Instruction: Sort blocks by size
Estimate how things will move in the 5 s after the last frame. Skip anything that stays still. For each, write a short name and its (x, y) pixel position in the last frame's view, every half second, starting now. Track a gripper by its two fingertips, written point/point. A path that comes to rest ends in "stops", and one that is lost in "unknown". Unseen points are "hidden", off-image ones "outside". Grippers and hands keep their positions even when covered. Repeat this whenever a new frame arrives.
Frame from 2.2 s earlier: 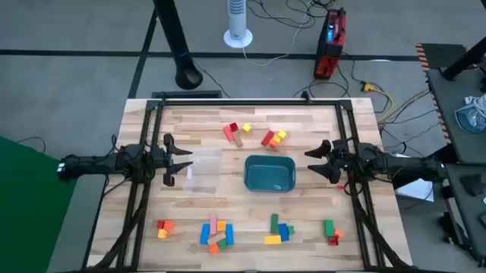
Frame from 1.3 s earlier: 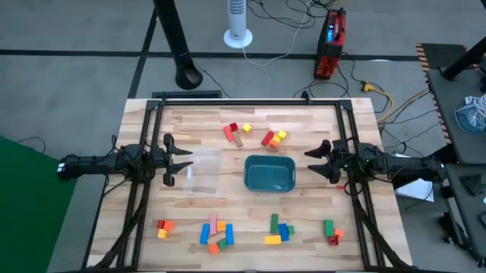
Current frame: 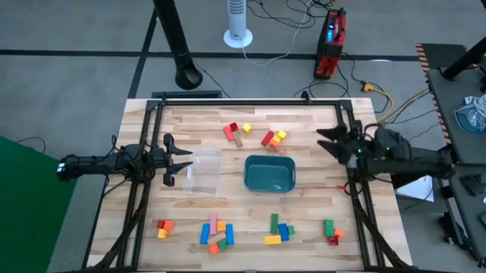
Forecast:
left gripper: (193, 152)/(193, 162) (182, 143)/(182, 151) (171, 134)/(171, 140) (179, 130)/(178, 136) (183, 126)/(182, 132) (180, 120)/(181, 126) (177, 117)/(179, 123) stops
right gripper: (316, 130)/(317, 142) (302, 125)/(305, 135) (288, 120)/(292, 128) (284, 119)/(291, 125) (282, 121)/(293, 125) (282, 125)/(294, 126) (281, 128)/(295, 129) (279, 131)/(293, 132) (281, 131)/(292, 132) (283, 130)/(291, 133) (284, 127)/(291, 132)

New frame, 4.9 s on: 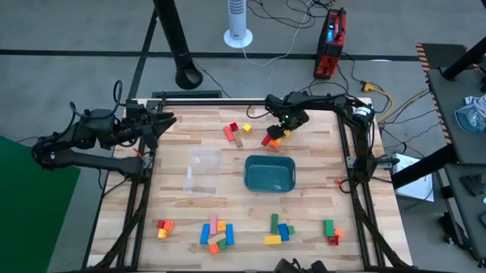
small yellow cube: (286, 132) hidden hidden hidden (276, 175) stops
left gripper: (174, 114)/(177, 119) (177, 115)/(180, 120) (180, 116)/(183, 122) (183, 119)/(186, 125) (191, 133)/(192, 138) (208, 163)/(209, 166) (181, 195)/(179, 198) (168, 216)/(163, 218) (163, 218)/(155, 221) (163, 223)/(153, 226) (165, 224)/(154, 228)
right gripper: (283, 130)/(290, 134) (286, 121)/(292, 126) (287, 123)/(293, 127) (276, 159)/(281, 166) (275, 164)/(282, 172) (288, 157)/(294, 166) (297, 154)/(303, 164) (293, 153)/(299, 162) (284, 157)/(290, 166) (278, 160)/(284, 169) (278, 160)/(284, 169)

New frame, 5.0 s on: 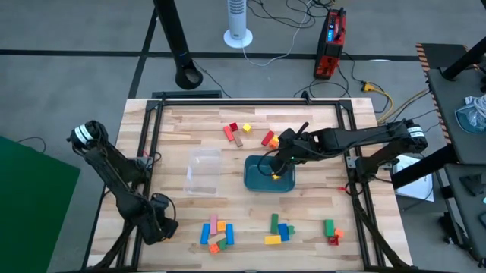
red toy brick: hidden hidden hidden hidden hidden hidden hidden hidden (176, 172) (198, 165) (216, 163)
left gripper: (165, 224)/(154, 228) (164, 224)/(154, 228) (165, 224)/(155, 227) (167, 225)/(156, 225) (170, 225)/(156, 225) (170, 226)/(157, 225) (169, 226)/(159, 225) (167, 223)/(158, 222) (177, 169)/(175, 174) (200, 160)/(199, 167) (219, 156)/(218, 165)
right gripper: (278, 160)/(284, 169) (278, 160)/(284, 169) (278, 160)/(284, 169) (278, 161)/(284, 170) (278, 161)/(284, 170) (278, 161)/(284, 170) (278, 161)/(284, 170) (278, 161)/(284, 170) (257, 154)/(256, 168) (246, 151)/(244, 172) (233, 149)/(232, 175)

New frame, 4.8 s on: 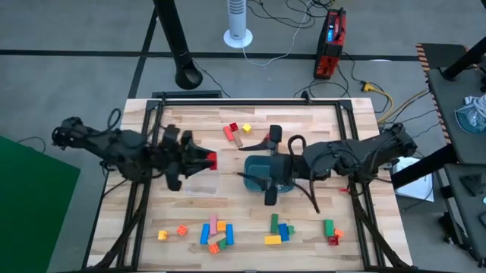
red toy brick: (212, 161) (223, 166) (226, 167) (229, 169) (238, 162) hidden hidden (255, 185) stops
left gripper: (214, 154)/(213, 163) (226, 159)/(225, 168) (228, 160)/(227, 168) (232, 161)/(230, 170) (223, 154)/(221, 164) (205, 169)/(201, 177) (185, 190)/(180, 196) (168, 223)/(156, 224) (169, 231)/(156, 231) (169, 235)/(156, 234) (169, 237)/(156, 234)
right gripper: (238, 149)/(237, 174) (226, 149)/(226, 176) (224, 155)/(226, 177) (226, 160)/(227, 176) (235, 155)/(236, 168) (246, 161)/(247, 173) (257, 171)/(258, 181) stops

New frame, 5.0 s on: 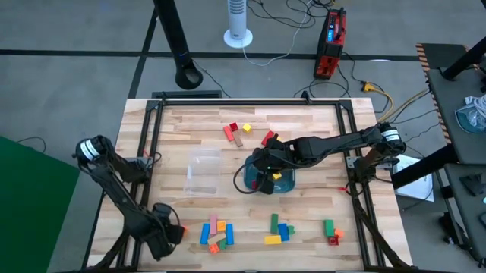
yellow toy brick: hidden hidden hidden hidden hidden hidden (213, 165) (232, 165) (235, 168) (235, 168) (242, 163)
left gripper: (169, 237)/(156, 234) (168, 237)/(159, 234) (173, 235)/(164, 232) (178, 232)/(170, 229) (185, 224)/(178, 222) (200, 192)/(198, 195) (215, 161)/(217, 168) (233, 162)/(235, 168) (236, 163)/(239, 170) (236, 163)/(239, 170) (234, 161)/(235, 168)
right gripper: (256, 171)/(258, 185) (256, 171)/(258, 185) (256, 168)/(257, 183) (256, 165)/(257, 181) (254, 161)/(254, 179) (244, 154)/(243, 176) (234, 148)/(233, 174) (232, 153)/(232, 178) (232, 158)/(233, 176) (232, 160)/(235, 175) (239, 156)/(241, 169)

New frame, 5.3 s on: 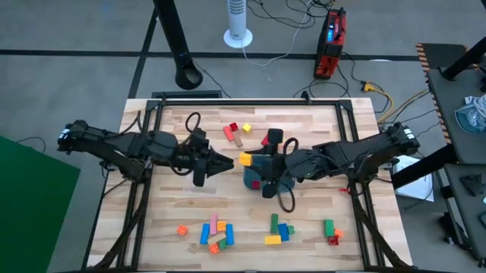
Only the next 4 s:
left gripper: (233, 160)/(233, 167) (221, 181)/(218, 187) (209, 202)/(203, 208) (197, 224)/(188, 228) (210, 233)/(198, 235) (211, 234)/(199, 233) (209, 233)/(200, 231) (205, 224)/(196, 222) (201, 215)/(193, 214)
right gripper: (244, 153)/(245, 166) (252, 158)/(253, 170) (260, 162)/(260, 173) (269, 167)/(267, 177) (270, 165)/(267, 177) (270, 164)/(267, 177) (269, 164)/(267, 176) stops

